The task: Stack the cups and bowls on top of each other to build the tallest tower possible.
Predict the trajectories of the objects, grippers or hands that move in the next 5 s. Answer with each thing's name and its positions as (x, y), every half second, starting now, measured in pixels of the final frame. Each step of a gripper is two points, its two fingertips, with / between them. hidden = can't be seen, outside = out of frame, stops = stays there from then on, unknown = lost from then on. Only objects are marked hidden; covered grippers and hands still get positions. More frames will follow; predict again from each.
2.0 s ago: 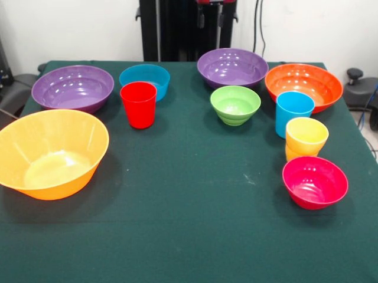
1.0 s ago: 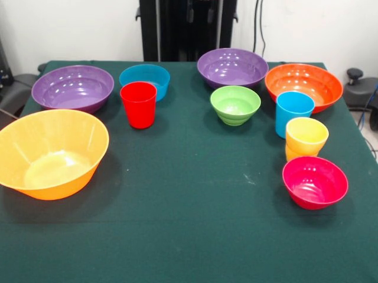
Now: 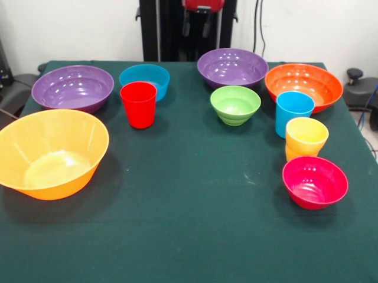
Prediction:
purple bowl: (233, 69) (233, 69) (233, 69) (233, 69) (233, 69) (233, 69) (233, 69) (233, 69) (233, 69) (232, 67) (230, 62)
gripper: (206, 36)/(191, 35) (206, 42)/(192, 41) (208, 51)/(193, 49) (209, 54)/(194, 53) (209, 55)/(194, 54) (210, 56)/(195, 55) (209, 59)/(194, 58) (209, 61)/(194, 60) (208, 61)/(194, 60) (207, 65)/(193, 64) (206, 70)/(192, 69)

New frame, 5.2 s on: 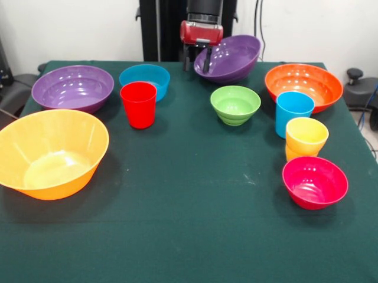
gripper: (206, 71)/(191, 70) (206, 71)/(191, 70) (206, 71)/(192, 70) (205, 72)/(193, 71) (202, 71)/(196, 70) (202, 71)/(196, 70) (203, 70)/(197, 70) (199, 63)/(197, 62) (199, 57)/(197, 57) stops

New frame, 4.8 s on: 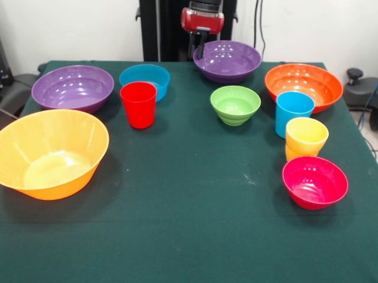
gripper: (199, 57)/(197, 57) (199, 57)/(197, 57) (198, 58)/(196, 57) (197, 57)/(196, 57) (197, 57)/(196, 57) (198, 58)/(195, 57) (204, 59)/(190, 58) (205, 60)/(190, 58) (205, 61)/(190, 60) (205, 61)/(191, 60) (205, 66)/(190, 65)

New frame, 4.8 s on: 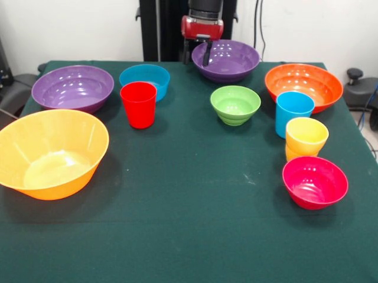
purple bowl: (226, 61) (225, 61) (225, 61) (225, 61) (225, 61) (224, 61) (224, 61) (225, 61) (226, 57) (226, 52) (226, 50)
gripper: (206, 64)/(191, 63) (205, 67)/(190, 66) (205, 67)/(190, 66) (205, 67)/(191, 66) (205, 67)/(191, 66) (202, 67)/(195, 67) (202, 67)/(195, 67) (203, 67)/(196, 67) (203, 57)/(198, 57) (201, 46)/(199, 46) (202, 44)/(200, 44)

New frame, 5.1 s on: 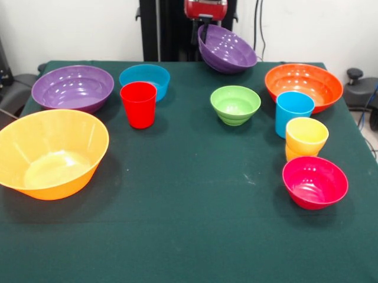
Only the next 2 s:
purple bowl: (226, 50) (228, 48) (224, 43) (225, 40) (226, 39)
gripper: (202, 44)/(200, 44) (203, 41)/(203, 41) (202, 34)/(202, 34) (203, 31)/(203, 31) (204, 30)/(204, 30)

